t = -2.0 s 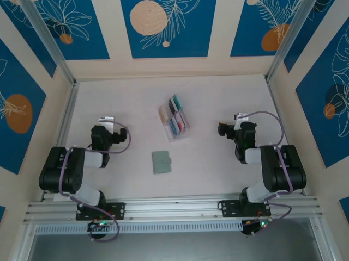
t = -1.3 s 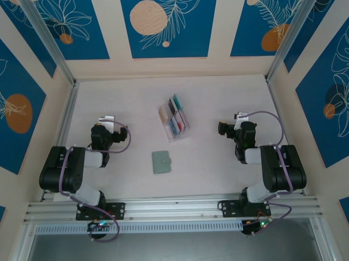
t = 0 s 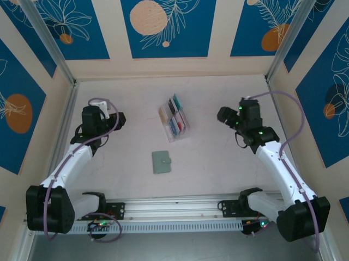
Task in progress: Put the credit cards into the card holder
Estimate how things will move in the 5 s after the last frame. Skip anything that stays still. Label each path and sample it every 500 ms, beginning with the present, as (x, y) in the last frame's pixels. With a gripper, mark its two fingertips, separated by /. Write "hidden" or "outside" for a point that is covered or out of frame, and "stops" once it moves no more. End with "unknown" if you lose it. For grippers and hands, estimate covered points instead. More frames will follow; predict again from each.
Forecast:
green card holder wallet: (161, 162) (161, 162) (161, 162) (161, 162) (162, 162) (164, 163) (173, 163) (182, 163) stops
robot's left gripper: (117, 117)/(124, 115) (150, 144)/(150, 144) (156, 151)/(156, 151) (157, 157)/(157, 157) (157, 157)/(157, 157) (159, 158)/(159, 158) (169, 159)/(169, 159) (179, 158)/(179, 158) stops
robot's right gripper: (223, 112)/(238, 119) (177, 147)/(184, 147) (163, 158)/(169, 157) (160, 163)/(168, 161) (162, 164)/(169, 161) (170, 159)/(170, 159) (191, 158)/(191, 158) (203, 155)/(211, 157) (182, 153)/(187, 154) (185, 156)/(192, 158) (186, 157)/(191, 158)

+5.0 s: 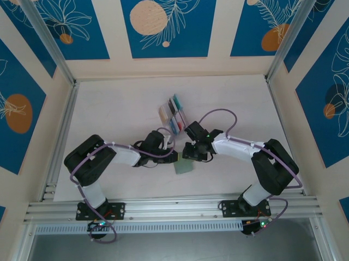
robot's left gripper: (179, 158)/(179, 158) (179, 158)/(179, 158) (179, 158)/(179, 158) (172, 159)/(172, 158) (157, 161)/(158, 161) (153, 160)/(154, 160) (164, 154)/(164, 154) (170, 160)/(170, 160) (170, 163)/(170, 163) stops
robot's right gripper: (186, 157)/(191, 158) (181, 154)/(185, 155) (183, 157)/(183, 157) (189, 151)/(190, 151) (176, 159)/(183, 156) (167, 163)/(177, 162) (170, 164)/(173, 164) (175, 161)/(178, 161) (179, 154)/(185, 153) (181, 157)/(189, 155) (182, 156)/(184, 156)

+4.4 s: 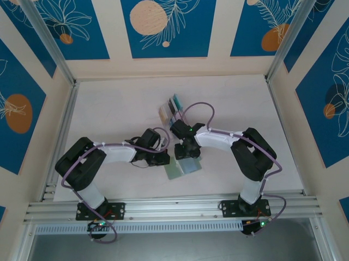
robot's left gripper: (170, 163)/(170, 163) (170, 163)/(170, 163) (172, 163)/(172, 163) (172, 163)/(172, 163) (172, 163)/(172, 163) (174, 163)/(174, 163) (174, 163)/(174, 163) (174, 163)/(174, 163) (173, 161)/(173, 161) (164, 151)/(164, 151) (167, 153)/(167, 153)
robot's right gripper: (181, 157)/(189, 155) (182, 156)/(186, 156) (182, 157)/(182, 157) (174, 162)/(181, 162) (178, 171)/(187, 172) (182, 176)/(192, 176) (183, 175)/(192, 176) (181, 170)/(190, 170) (170, 167)/(180, 168) (167, 166)/(177, 167) (164, 164)/(174, 165)

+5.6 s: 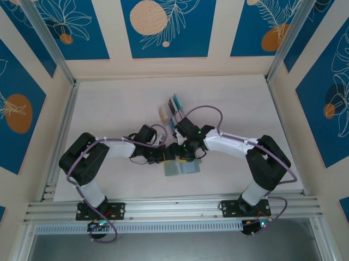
robot's left gripper: (170, 160)/(170, 160) (170, 160)/(170, 160) (170, 160)/(170, 160) (170, 160)/(170, 160) (170, 160)/(170, 160) (170, 160)/(170, 160) (170, 160)/(170, 160) (170, 161)/(170, 161) (170, 161)/(170, 161) (170, 161)/(170, 161) (170, 152)/(170, 152)
robot's right gripper: (167, 159)/(178, 160) (185, 118)/(195, 120) (177, 119)/(186, 120) (176, 121)/(184, 122) (177, 121)/(183, 122) (178, 119)/(182, 120) (180, 119)/(182, 119) (182, 119)/(183, 119) (188, 119)/(189, 119) (190, 119)/(191, 119) (187, 116)/(192, 117)

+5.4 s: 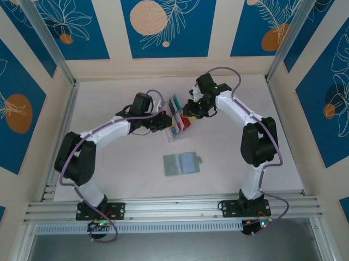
robot's left gripper: (174, 125)/(174, 125) (180, 117)/(180, 117) stops

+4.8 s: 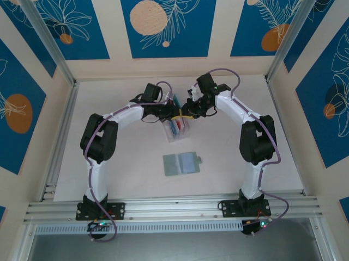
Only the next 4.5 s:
red credit card: (182, 119) (184, 117) (186, 115) (194, 116) (199, 125) (188, 153) (184, 161) stops
robot's left gripper: (182, 116)/(182, 116) (182, 116)/(182, 116) (182, 116)/(182, 116) (175, 106)/(175, 106) (169, 141)/(169, 141) (175, 159)/(175, 159) (172, 163)/(172, 163) stops
robot's right gripper: (181, 116)/(184, 116) (185, 116)/(186, 116) (191, 113)/(191, 113) (197, 108)/(197, 108) (203, 126)/(203, 126) (192, 153)/(192, 153) (188, 160)/(188, 160) (188, 162)/(188, 162) stops

